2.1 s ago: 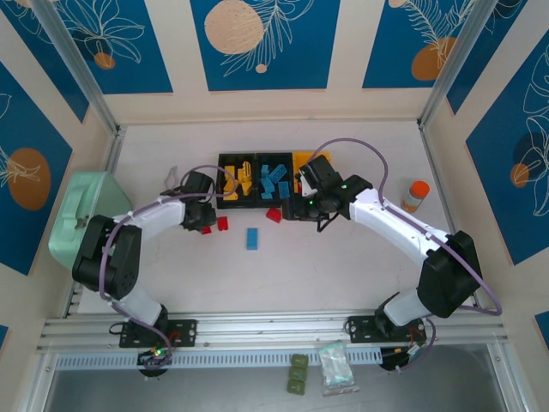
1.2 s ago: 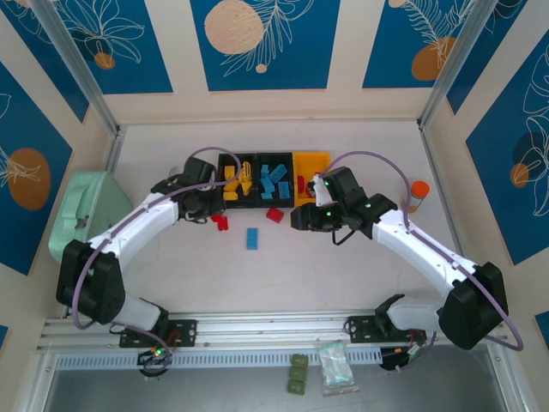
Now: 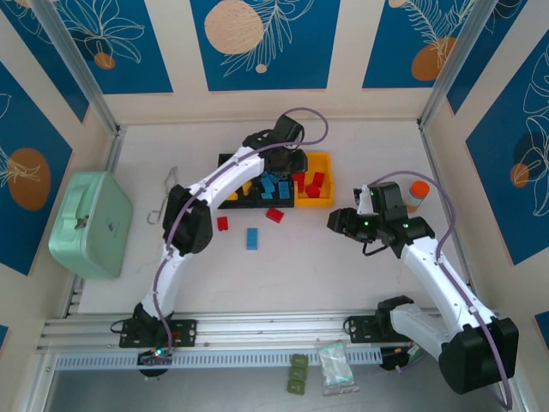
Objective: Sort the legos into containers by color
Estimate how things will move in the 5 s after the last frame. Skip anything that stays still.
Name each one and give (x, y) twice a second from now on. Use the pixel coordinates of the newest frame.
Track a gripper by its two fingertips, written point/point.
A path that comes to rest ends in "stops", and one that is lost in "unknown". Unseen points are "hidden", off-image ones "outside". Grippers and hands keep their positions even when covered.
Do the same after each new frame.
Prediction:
red lego brick: (298, 176) (306, 178) stops
robot's left gripper: (296, 169)/(303, 168) (302, 168)/(313, 167) (297, 169)/(311, 169) (260, 202)/(277, 204) (238, 234)/(258, 234) (247, 241)/(256, 241) (252, 228)/(260, 228) (274, 184)/(282, 184) (274, 173)/(282, 173) (272, 175)/(286, 175) (243, 191)/(261, 192)
robot's right gripper: (330, 222)/(341, 226) (333, 224)/(344, 229) (327, 228)/(338, 232) (309, 230)/(321, 232) (305, 231)/(318, 233) (304, 232)/(317, 234) (305, 231)/(318, 233) (306, 232)/(319, 234) (309, 233)/(322, 236) (310, 232)/(322, 235) (297, 238)/(312, 240)

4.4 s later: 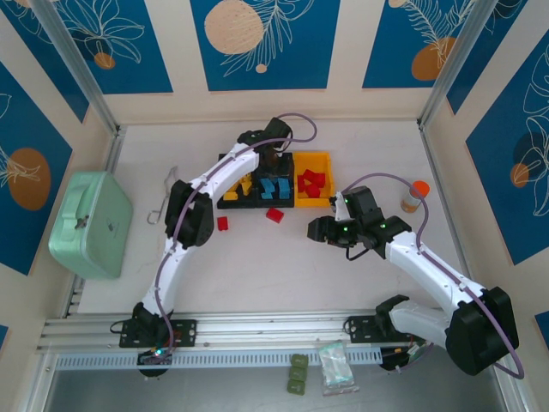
robot's left gripper: (273, 175)/(287, 175) (253, 182)/(270, 182) (214, 226)/(233, 225) (212, 230)/(230, 228) (217, 228)/(225, 228) (235, 220)/(244, 220) (277, 201)/(285, 202) (302, 189)/(310, 190) (303, 190)/(316, 192) (274, 200)/(290, 203) (222, 235)/(240, 234)
robot's right gripper: (310, 232)/(322, 235) (301, 239)/(315, 241) (275, 233)/(290, 232) (268, 234)/(282, 232) (269, 234)/(284, 232) (284, 230)/(299, 229) (318, 219)/(333, 222) (332, 223)/(346, 229) (332, 224)/(346, 230) (308, 233)/(327, 235) (280, 230)/(302, 227)

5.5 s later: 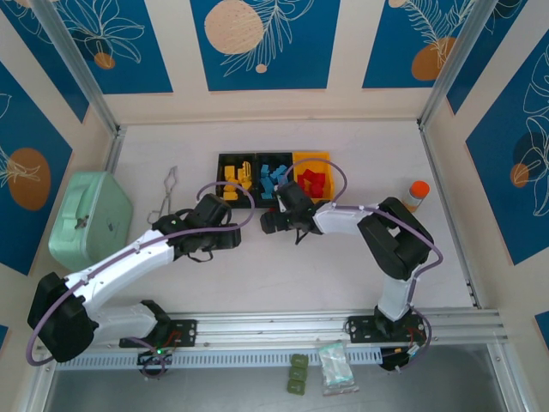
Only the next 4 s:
red lego brick: (274, 215) (265, 215) hidden (270, 216) hidden hidden hidden (307, 188) (307, 188)
robot's left gripper: (216, 237)/(234, 235) (215, 239)/(233, 238) (216, 241)/(233, 239) (218, 239)/(236, 237) (242, 237)/(259, 236) (245, 235)/(262, 234) (234, 231)/(259, 229) (183, 209)/(214, 204) (150, 211)/(182, 207)
robot's right gripper: (268, 223)/(290, 216) (260, 228)/(277, 219) (257, 223)/(273, 215) (268, 228)/(275, 224) (305, 202)/(314, 201) (304, 189)/(318, 189) (305, 185)/(327, 187) (329, 194)/(359, 197) (356, 192)/(388, 196)

